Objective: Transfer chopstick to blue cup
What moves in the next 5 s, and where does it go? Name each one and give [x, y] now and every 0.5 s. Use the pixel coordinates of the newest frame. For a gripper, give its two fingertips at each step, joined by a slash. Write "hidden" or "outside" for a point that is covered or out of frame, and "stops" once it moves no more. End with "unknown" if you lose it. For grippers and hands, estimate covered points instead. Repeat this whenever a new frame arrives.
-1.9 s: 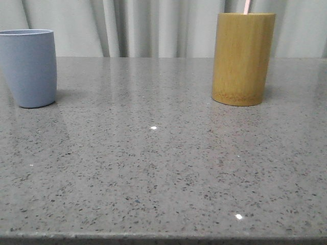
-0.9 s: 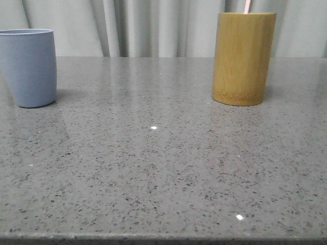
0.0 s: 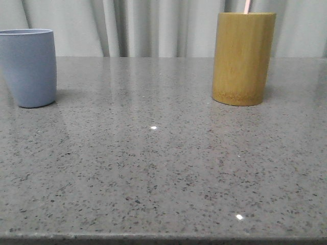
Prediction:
blue cup: [29, 68] [29, 68] [29, 68] [29, 68] [29, 67] [30, 65] [42, 51] [129, 53] [139, 62] [142, 65] [142, 65]
black gripper: outside outside outside [0, 7]/[4, 2] [0, 26]/[4, 21] [0, 49]/[4, 45] [10, 45]/[15, 43] [104, 50]/[109, 48] [114, 58]/[120, 56] [119, 35]/[139, 29] outside

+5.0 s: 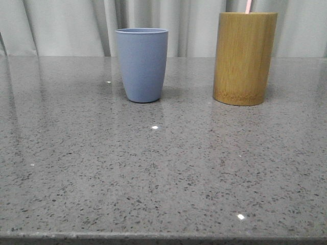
pink chopstick: [245, 20] [245, 20] [245, 20] [245, 20] [247, 19] [249, 17] [244, 10] hidden hidden [132, 12] [132, 20]

